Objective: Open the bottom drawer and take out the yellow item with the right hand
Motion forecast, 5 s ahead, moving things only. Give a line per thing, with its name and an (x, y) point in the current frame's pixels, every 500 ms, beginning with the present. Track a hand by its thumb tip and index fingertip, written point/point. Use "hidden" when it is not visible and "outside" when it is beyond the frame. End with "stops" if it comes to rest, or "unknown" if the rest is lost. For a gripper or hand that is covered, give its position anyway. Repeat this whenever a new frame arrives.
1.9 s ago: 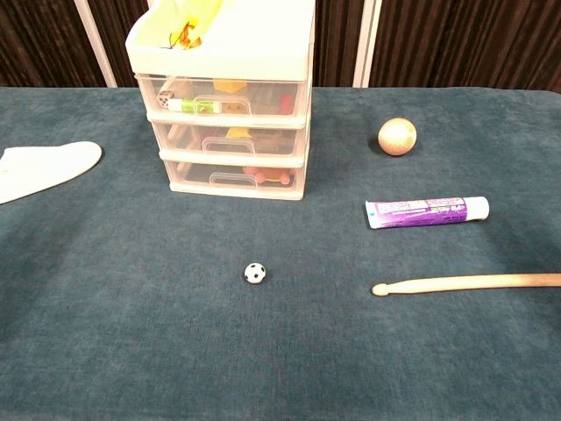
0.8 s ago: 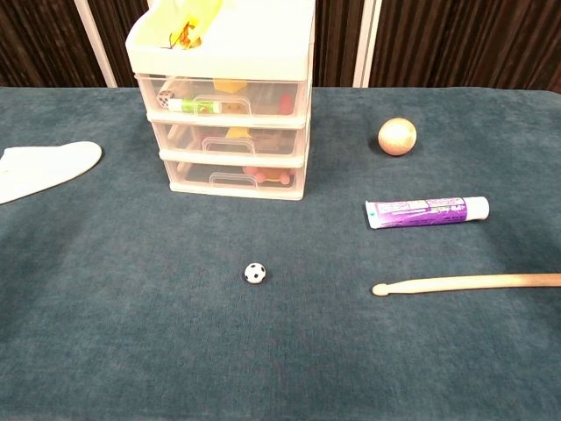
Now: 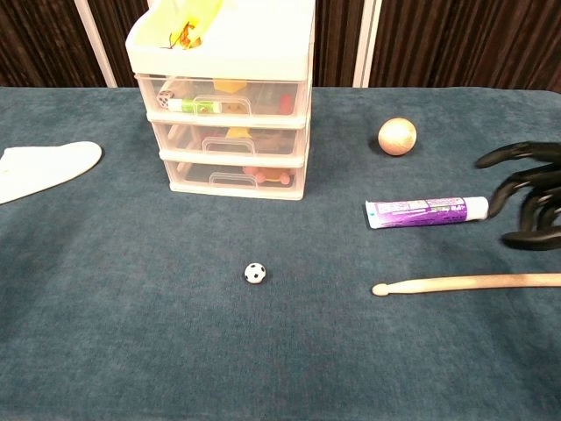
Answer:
clear plastic drawer: (233, 123) (233, 123) (233, 123) (233, 123) (233, 123) (233, 123) (233, 123) (232, 122) (230, 123) (223, 131) (216, 142)
small yellow packet: (238, 131) (238, 131) (238, 131) (238, 131) (238, 131) (238, 131) (238, 131) (236, 130) (234, 131) (226, 137) (221, 146)
right robot hand: (503, 239)/(477, 164) (335, 239)/(333, 164) (265, 214)/(269, 157) (235, 202)/(241, 157) (212, 196)/(221, 154) (202, 192)/(212, 151) (195, 186)/(207, 147) (191, 187)/(204, 147) (189, 190)/(201, 150) (181, 200)/(188, 159) (176, 217)/(180, 174)

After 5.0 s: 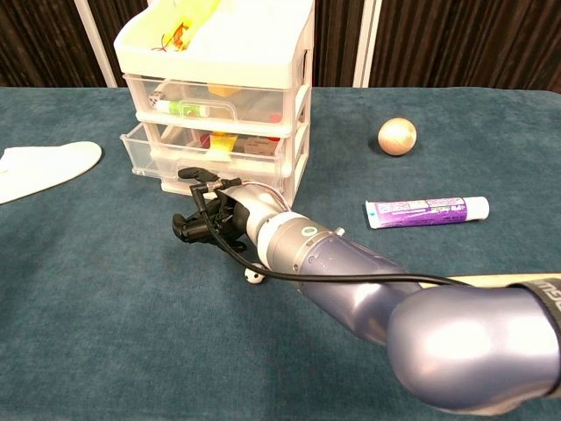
clear plastic drawer: (216, 142) (216, 145) (216, 145) (216, 145) (216, 145) (216, 146) (212, 152) (207, 164) (204, 171) stops
small yellow packet: (221, 146) (220, 148) (220, 148) (220, 148) (220, 148) (219, 149) (213, 158) (208, 169) (205, 175) stops
right robot hand: (176, 217)/(180, 174) (177, 240)/(174, 194) (181, 218)/(172, 159) (198, 192)/(183, 131) (221, 198)/(206, 141) (227, 203)/(212, 157) (226, 207)/(209, 168) (223, 218)/(205, 183) (221, 228)/(201, 191) (203, 212)/(187, 161) (208, 178)/(164, 97)

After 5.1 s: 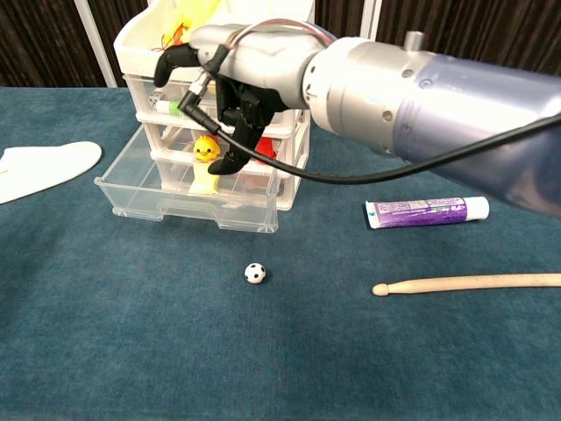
small yellow packet: (205, 178) (205, 178) (205, 178) (205, 178) (205, 178) (207, 180) (209, 185) (201, 178) (207, 150) (260, 126) (349, 155)
right robot hand: (210, 170)/(159, 83) (209, 166)/(144, 104) (226, 177)/(165, 138) (235, 186)/(177, 159) (237, 191)/(186, 171) (236, 192)/(194, 177) (232, 193)/(199, 182) (220, 186)/(192, 174) (225, 161)/(195, 144) (281, 138)/(243, 118) (372, 166)/(337, 147)

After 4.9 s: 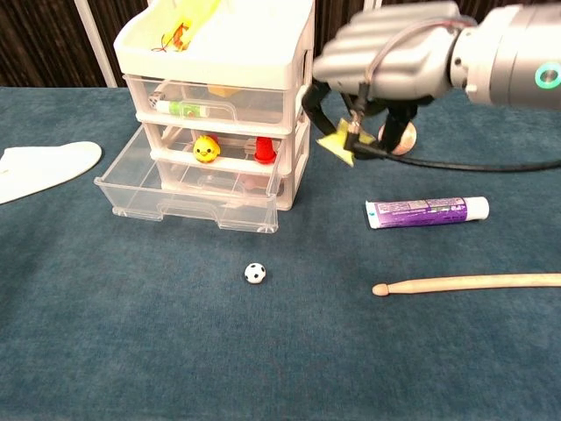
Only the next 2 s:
small yellow packet: (345, 141) (363, 211) (365, 235) (366, 245) (366, 245)
right robot hand: (370, 153)/(333, 132) (379, 220)/(351, 206) (386, 240)/(327, 209) (424, 215)/(359, 168) outside

